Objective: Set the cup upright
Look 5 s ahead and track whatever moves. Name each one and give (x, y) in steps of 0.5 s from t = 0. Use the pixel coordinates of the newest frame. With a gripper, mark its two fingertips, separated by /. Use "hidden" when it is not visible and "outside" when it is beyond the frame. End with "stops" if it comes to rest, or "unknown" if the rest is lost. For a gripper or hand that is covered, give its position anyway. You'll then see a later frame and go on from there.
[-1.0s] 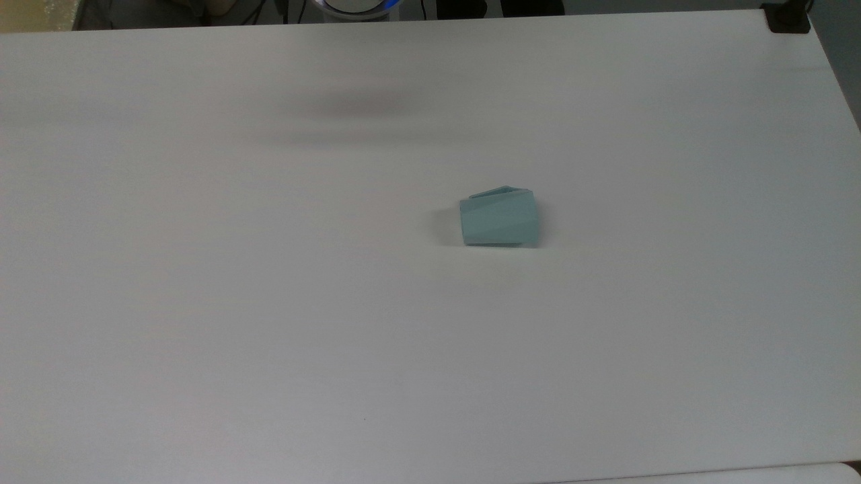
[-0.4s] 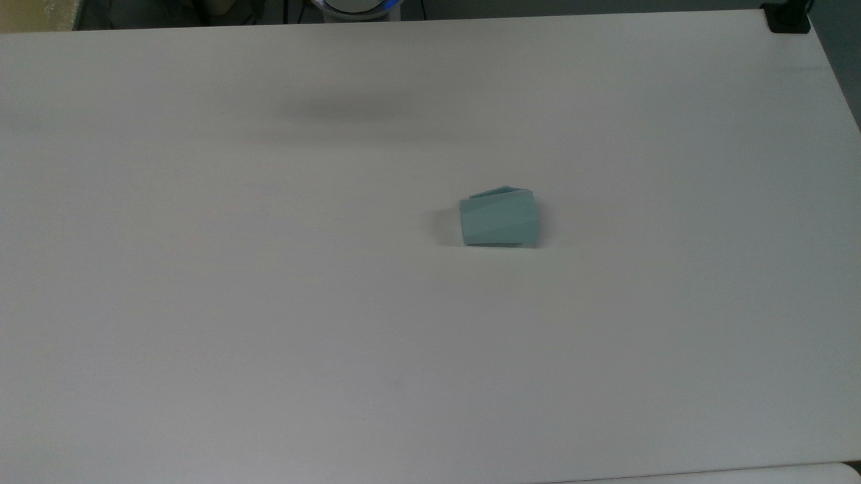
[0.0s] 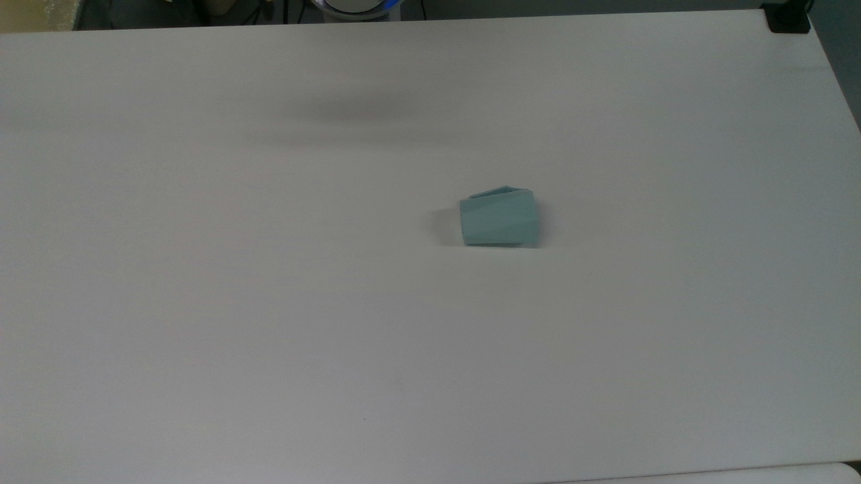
black two-finger gripper: outside (317, 30)/(408, 7) (353, 52)/(438, 70) (444, 86)/(517, 112) (499, 115)/(559, 145) (527, 133)/(576, 164) (541, 152)/(580, 178) (535, 172)/(569, 193) (511, 200)/(544, 221) (505, 211)/(534, 230) (496, 212)/(523, 230)

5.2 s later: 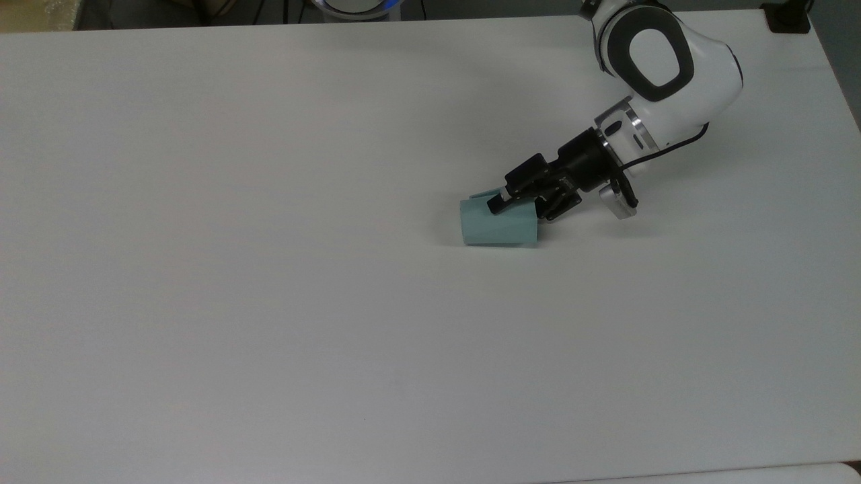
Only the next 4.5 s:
teal faceted cup: (500, 218) (500, 219) (502, 220) (504, 218) (502, 203) (467, 175) (412, 167) (360, 166) stops
black two-finger gripper: (491, 208)/(518, 227) (492, 212)/(512, 224) (493, 212)/(504, 220) (494, 209)/(500, 214) (486, 190)/(493, 195) (439, 163)/(447, 167) (384, 159)/(392, 162) (334, 161)/(342, 164) (323, 159)/(339, 165) (301, 143)/(345, 156)

